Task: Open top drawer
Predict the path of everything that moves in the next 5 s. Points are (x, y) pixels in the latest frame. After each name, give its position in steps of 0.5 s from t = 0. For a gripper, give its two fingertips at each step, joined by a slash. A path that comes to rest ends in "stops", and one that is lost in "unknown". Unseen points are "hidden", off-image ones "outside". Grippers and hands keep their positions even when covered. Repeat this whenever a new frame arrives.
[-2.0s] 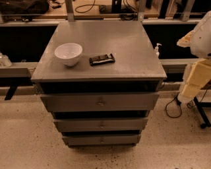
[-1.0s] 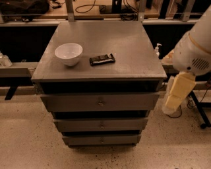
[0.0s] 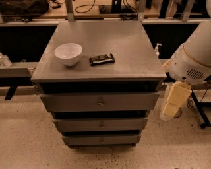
robot gripper with yellow fingers: (162, 67)/(164, 118) (158, 68)/(160, 121) (154, 68)/(157, 120) (141, 82)/(144, 132) (129, 95)/(131, 144) (122, 89)/(122, 134) (118, 86)/(119, 126) (117, 87)/(118, 123) (116, 89)/(118, 120) (116, 92)/(116, 108) (117, 90)/(117, 114)

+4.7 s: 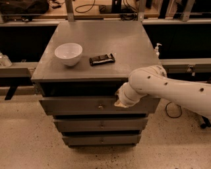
grey top drawer: (100, 99) (100, 101) (100, 102) (100, 102) (100, 102) (100, 109) (100, 112) stops
robot gripper with yellow fingers: (116, 94)/(115, 105) (117, 89)/(118, 118) (117, 90)/(118, 124) (115, 94)/(117, 125) (113, 99)/(116, 126) (113, 113)/(114, 121) (111, 116)/(113, 119) (108, 112)/(110, 115) (106, 108)/(108, 110) (106, 113)/(108, 115) (105, 119)/(106, 122)

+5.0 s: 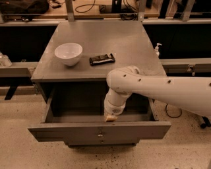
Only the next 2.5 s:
grey top drawer: (100, 113) (100, 117) (100, 121) (100, 124) stops
robot gripper with yellow fingers: (105, 119)/(106, 122) (104, 126)/(105, 129) (102, 134)/(103, 136) (100, 137)/(102, 139) (102, 123)/(104, 126) (103, 112)/(105, 114)

